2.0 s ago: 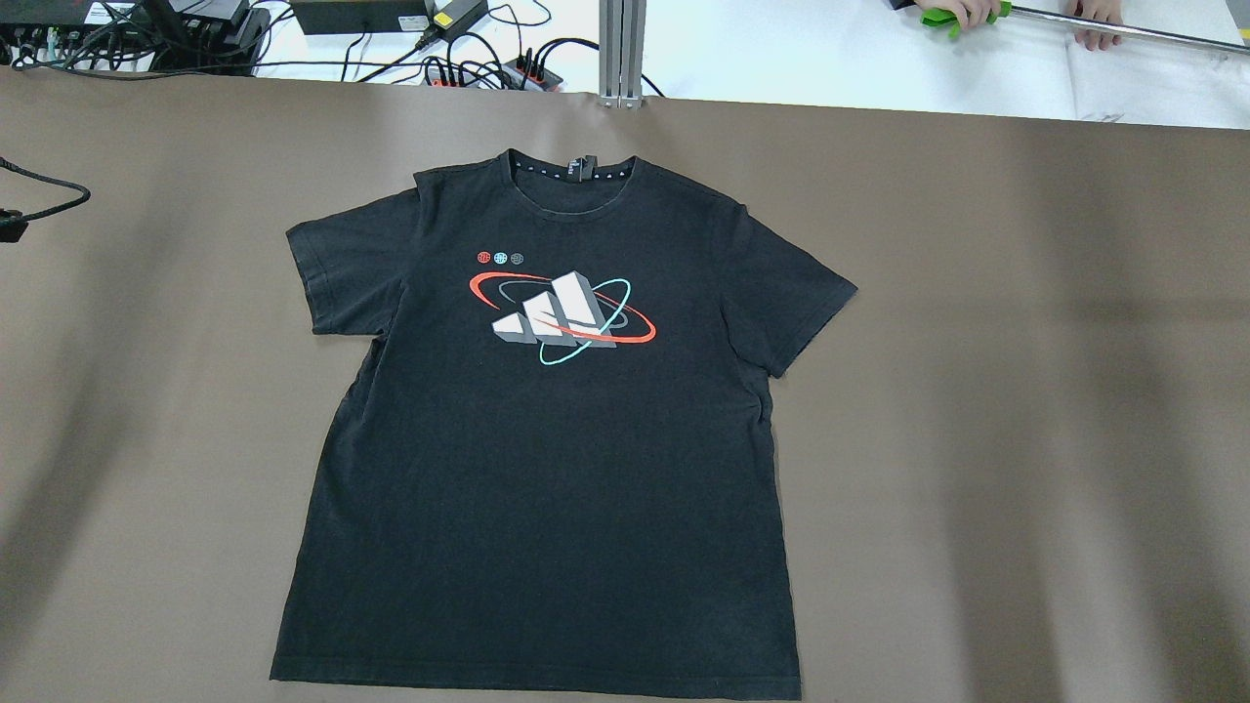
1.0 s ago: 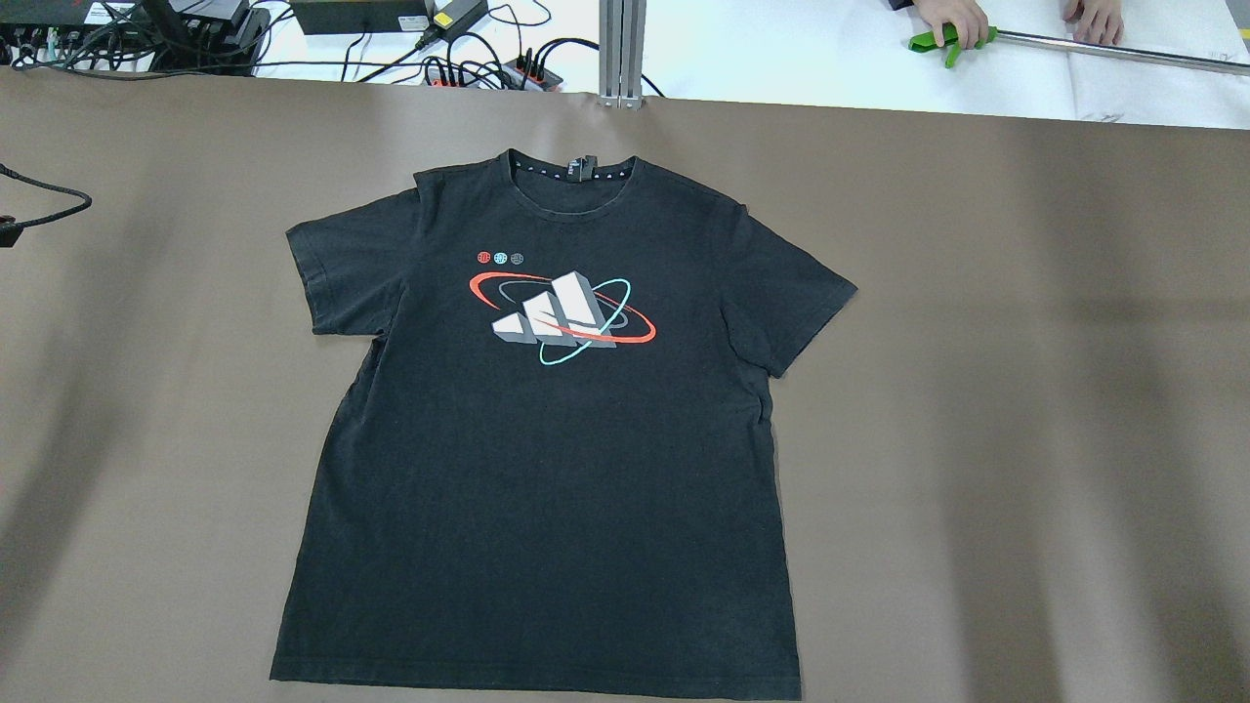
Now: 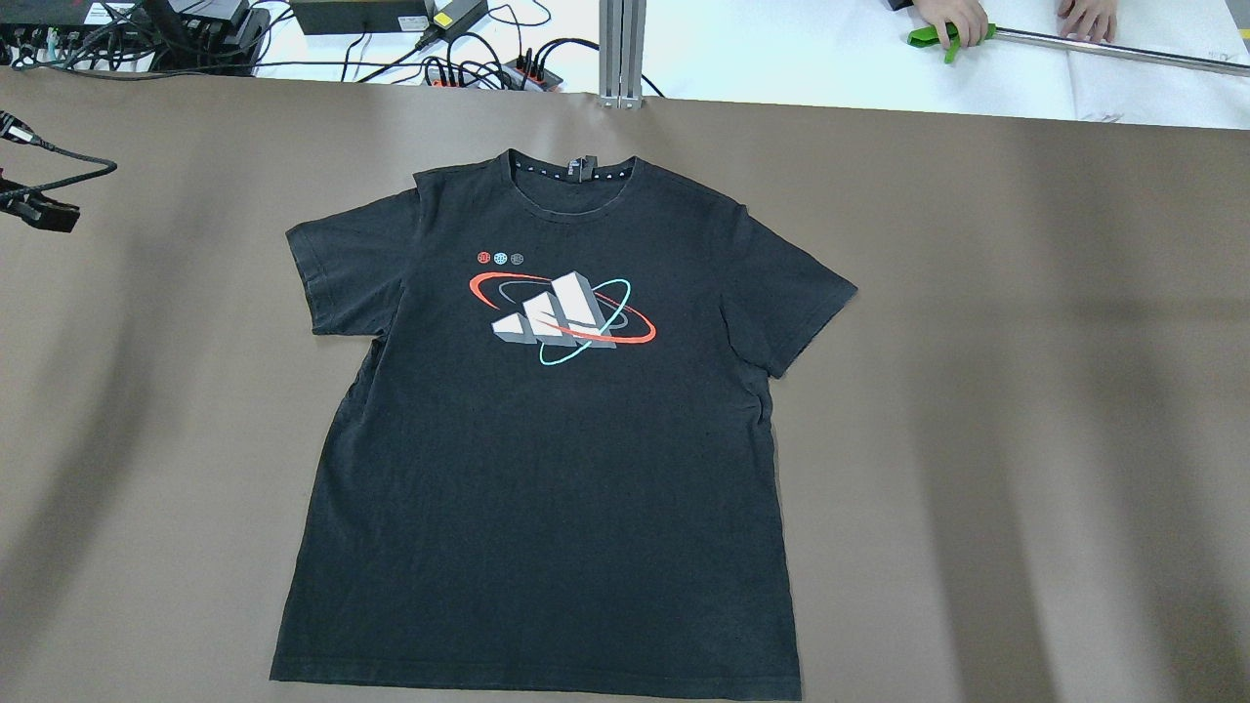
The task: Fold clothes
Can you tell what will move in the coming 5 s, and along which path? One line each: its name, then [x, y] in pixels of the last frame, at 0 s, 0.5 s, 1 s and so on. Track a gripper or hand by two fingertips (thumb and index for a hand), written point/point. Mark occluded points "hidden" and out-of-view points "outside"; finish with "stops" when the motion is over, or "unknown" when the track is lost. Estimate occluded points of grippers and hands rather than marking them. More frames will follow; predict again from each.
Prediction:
hand on the right: [1060, 14]/[1064, 33] [1063, 16]/[1081, 35] [1069, 19]/[1091, 30] [1073, 10]/[1100, 23] [1065, 10]/[1077, 35] outside outside outside outside outside outside
robot's left gripper: outside/[67, 213] [121, 189]/[182, 204] [200, 206]/[257, 212] [210, 203]/[267, 208] [213, 199]/[270, 205] [215, 193]/[273, 199] [218, 190]/[275, 196] [220, 187]/[277, 193] stops
robot's right gripper: outside [1236, 282]/outside [1017, 282]/[1079, 277] [878, 296]/[937, 295] [842, 289]/[900, 288] [825, 286]/[882, 284] [824, 296]/[860, 294] [824, 291]/[832, 291] [782, 259]/[790, 259] [700, 252]/[708, 252] [650, 261]/[658, 261]

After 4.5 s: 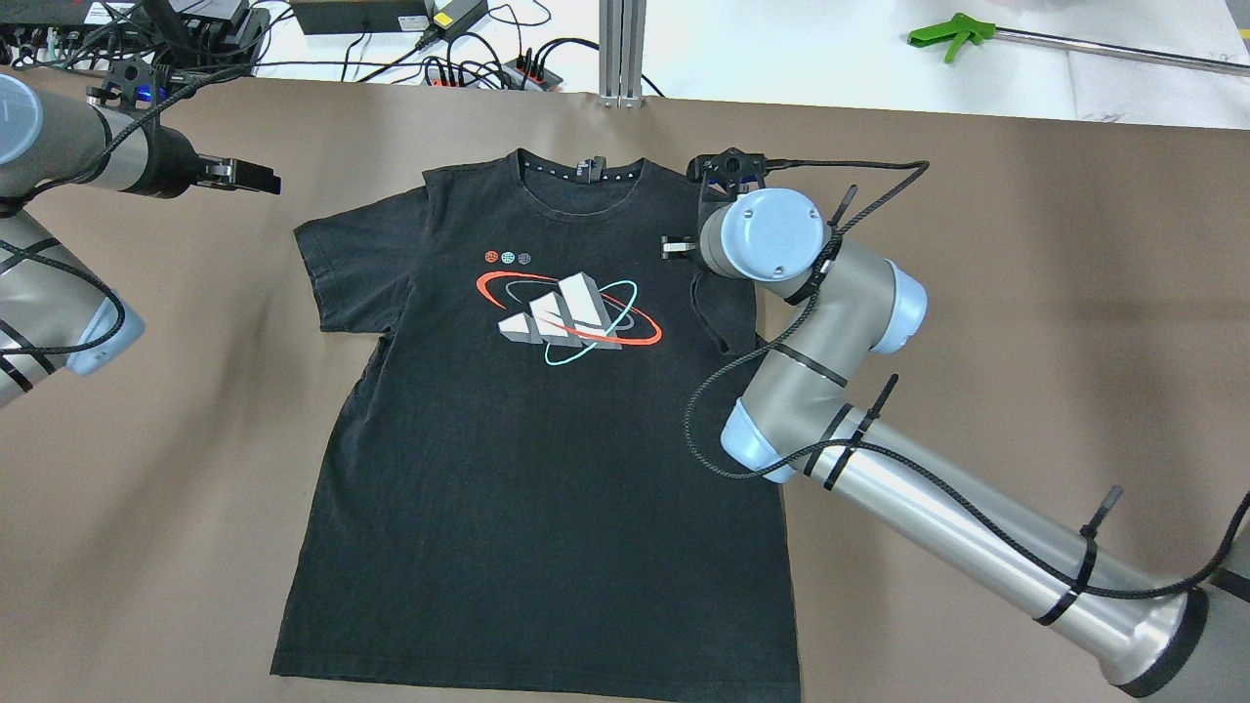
robot's left gripper: [219, 182]/[278, 187] [223, 180]/[281, 186] [239, 178]/[297, 185] [285, 209]/[340, 221] [288, 217]/[342, 233] [284, 223]/[335, 238] [302, 230]/[326, 237] [341, 209]/[344, 209] [430, 211]/[434, 211] [504, 207]/[516, 206] [466, 183]/[521, 179]
robot's right gripper: [694, 252]/[702, 252] [649, 261]/[657, 261] [629, 256]/[676, 254] [653, 229]/[716, 230] [675, 234]/[738, 236] [683, 238]/[746, 240] [685, 240]/[748, 241] [686, 241]/[748, 242] [689, 243]/[752, 244] [699, 248]/[762, 249] [683, 251]/[747, 252]

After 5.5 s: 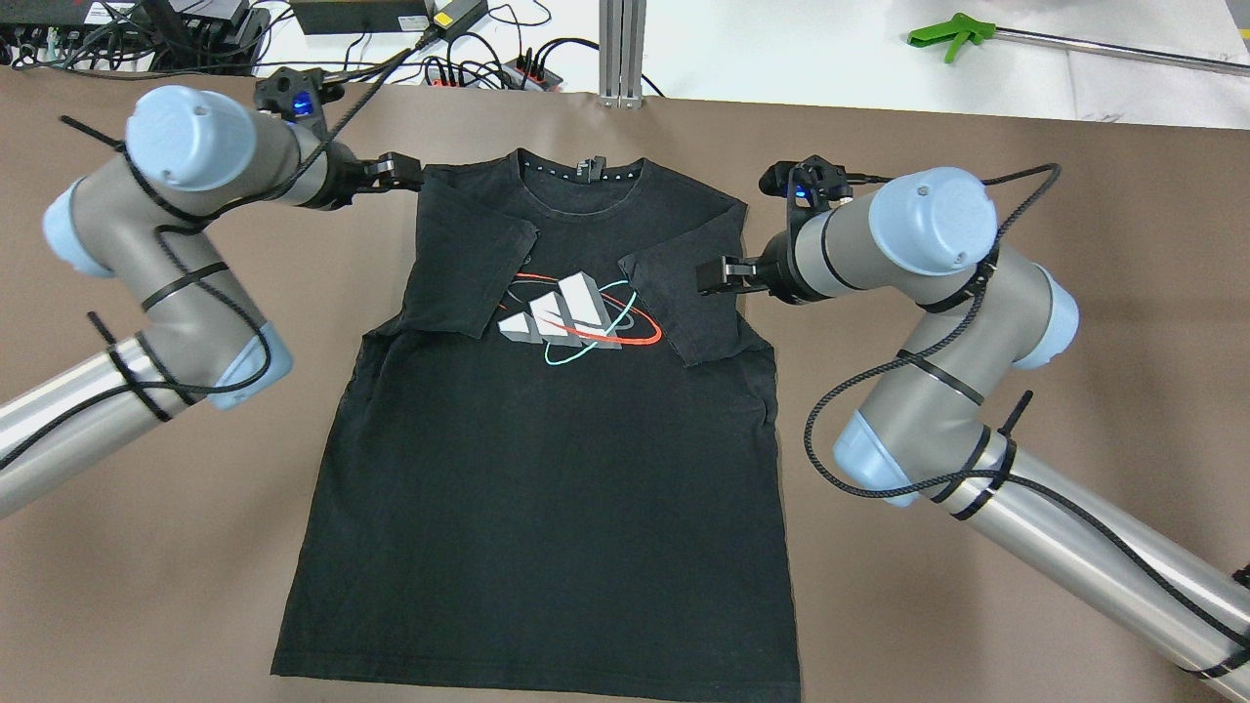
robot's left gripper: [354, 198]/[416, 186] [313, 278]/[373, 260] [265, 386]/[322, 370] [251, 483]/[311, 470] [255, 547]/[315, 534] [234, 553]/[296, 540] [235, 554]/[297, 541] [236, 554]/[298, 542] [241, 554]/[302, 541] [255, 573]/[315, 560] [266, 627]/[327, 615]
robot's right gripper: [704, 288]/[768, 290] [786, 358]/[849, 360] [795, 453]/[857, 460] [848, 565]/[905, 569] [810, 661]/[869, 662] outside [757, 697]/[819, 699] [735, 688]/[789, 690] [751, 674]/[753, 674] [747, 659]/[749, 659] [744, 658]/[747, 658]

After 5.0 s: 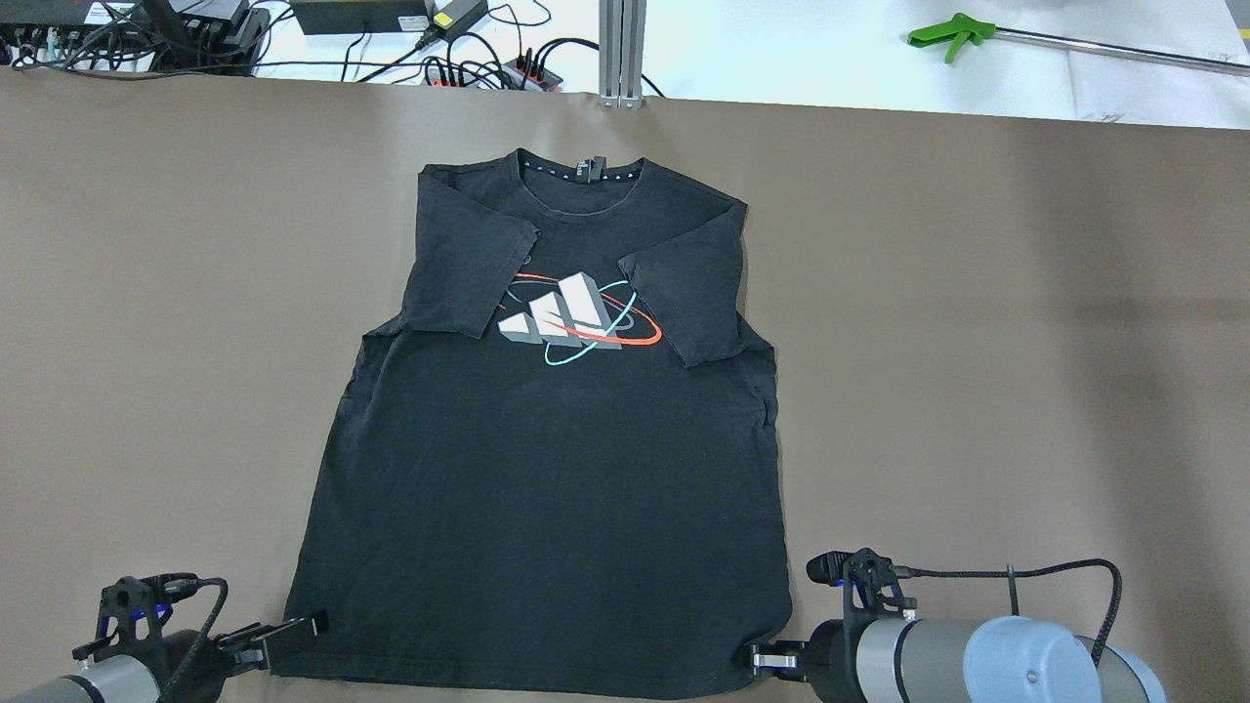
black printed t-shirt: [559, 445] [559, 445] [559, 444] [567, 463] [580, 496] [593, 529] [603, 506] [606, 464] [607, 421] [607, 400] [617, 385]
robot's left gripper: [266, 628]/[327, 616] [264, 641]/[323, 631] [301, 652]/[323, 648] [321, 655]/[323, 654] [322, 636]/[324, 636] outside [345, 580]/[346, 580] [432, 341]/[434, 339] [419, 246]/[421, 245] [400, 246]/[402, 245] [395, 249]/[397, 249]
robot's right gripper: [744, 658]/[747, 658] [745, 654]/[747, 654] [744, 647]/[746, 647] [742, 649]/[744, 649] outside outside [803, 580]/[804, 581] [818, 401]/[820, 402] [835, 335]/[837, 335] [833, 301]/[835, 301] [856, 288]/[858, 289]

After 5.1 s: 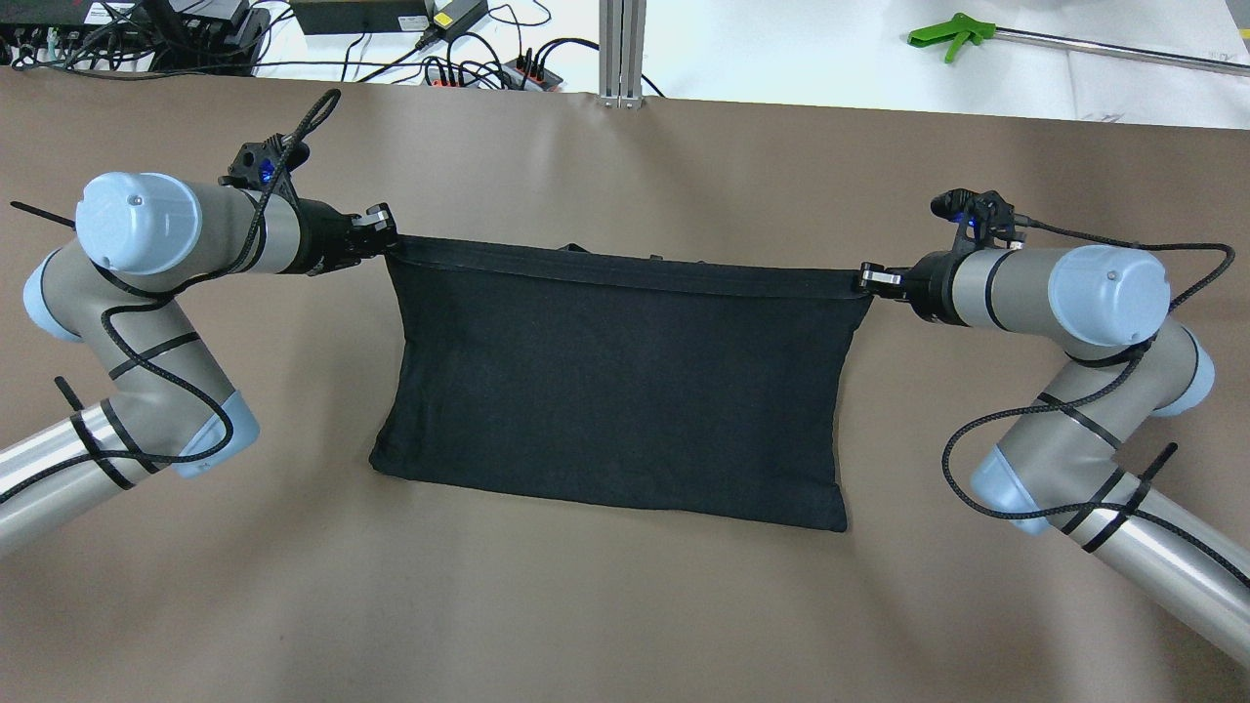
black printed t-shirt: [619, 381] [619, 384] [619, 387] [619, 387] [619, 387] [619, 387] [619, 387] [617, 393] [610, 425] [608, 462] [609, 471]
robot's left gripper: [399, 247]/[400, 246] [422, 230]/[427, 227] [378, 215]/[421, 186] [368, 210]/[419, 175] [369, 207]/[420, 171] [367, 206]/[419, 170] [365, 207]/[417, 172] [365, 207]/[417, 173] [363, 205]/[415, 170] [363, 206]/[414, 171] [368, 225]/[420, 191]
robot's right gripper: [855, 285]/[857, 285] [833, 267]/[835, 267] [841, 267]/[885, 282] [824, 366]/[879, 385] [809, 449]/[865, 471] [814, 483]/[870, 504] [810, 493]/[847, 507] [814, 511]/[815, 511] [753, 602]/[754, 602] [712, 685]/[715, 686] [759, 582]/[804, 593]

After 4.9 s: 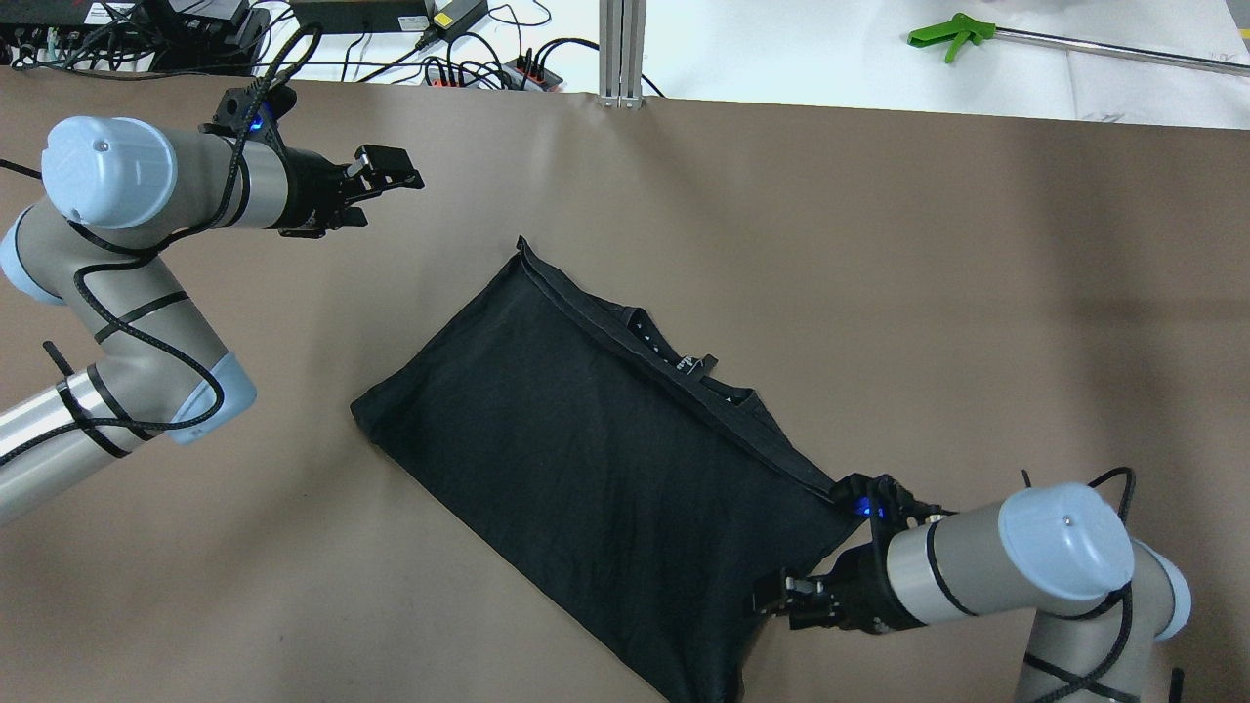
black printed t-shirt: [609, 471] [609, 471] [609, 471] [609, 471] [609, 457] [608, 435] [608, 414] [600, 385] [592, 357] stops
robot's left gripper: [367, 216]/[419, 182] [337, 315]/[391, 287] [332, 415]/[387, 393] [344, 427]/[398, 408] [376, 419]/[402, 409] [393, 395]/[394, 394] [441, 274]/[442, 273] [506, 166]/[510, 164] [486, 132]/[526, 117] [423, 107]/[483, 89] [389, 104]/[449, 87]
robot's right gripper: [743, 617]/[780, 626] [788, 500]/[847, 517] [795, 476]/[853, 493] [797, 471]/[855, 489] [798, 469]/[856, 487] [802, 468]/[860, 486] [806, 463]/[864, 482] [809, 451]/[867, 470] [783, 421]/[844, 438] [733, 346]/[803, 348] [685, 288]/[751, 284]

